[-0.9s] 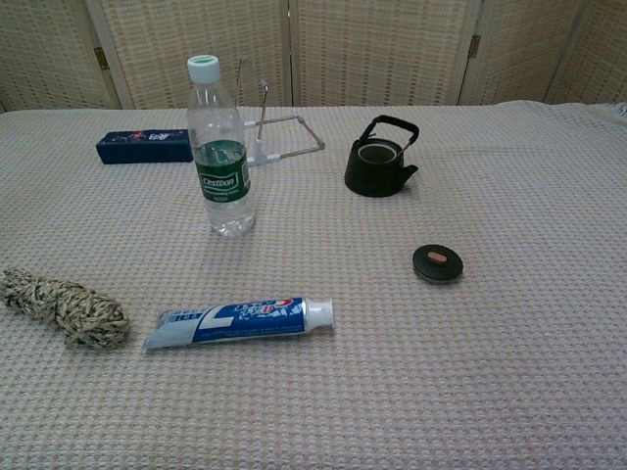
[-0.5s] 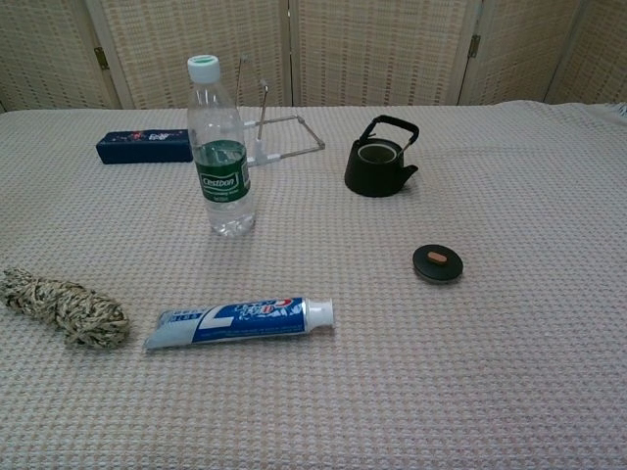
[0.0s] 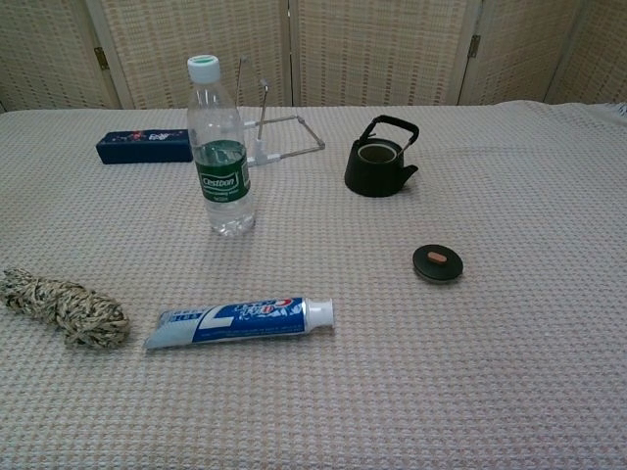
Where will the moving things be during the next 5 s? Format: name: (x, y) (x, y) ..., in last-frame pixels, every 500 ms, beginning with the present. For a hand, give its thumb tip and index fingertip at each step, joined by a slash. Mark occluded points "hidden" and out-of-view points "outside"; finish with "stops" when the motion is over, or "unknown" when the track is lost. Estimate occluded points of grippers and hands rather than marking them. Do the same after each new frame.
black teapot lid with wooden knob: (437, 263) (437, 263) (437, 263) (437, 263) (437, 263) (442, 266) (426, 200) (409, 150) (391, 139) (378, 146) (376, 151)
right robot hand: outside (581, 217)/(523, 133) (500, 252)/(452, 188) (452, 276)/(415, 230) (458, 288)/(422, 245) (454, 288)/(422, 249) (433, 219)/(409, 187) (413, 167)/(395, 140) (395, 154)/(380, 127) (384, 155)/(366, 120) (385, 156)/(361, 104)

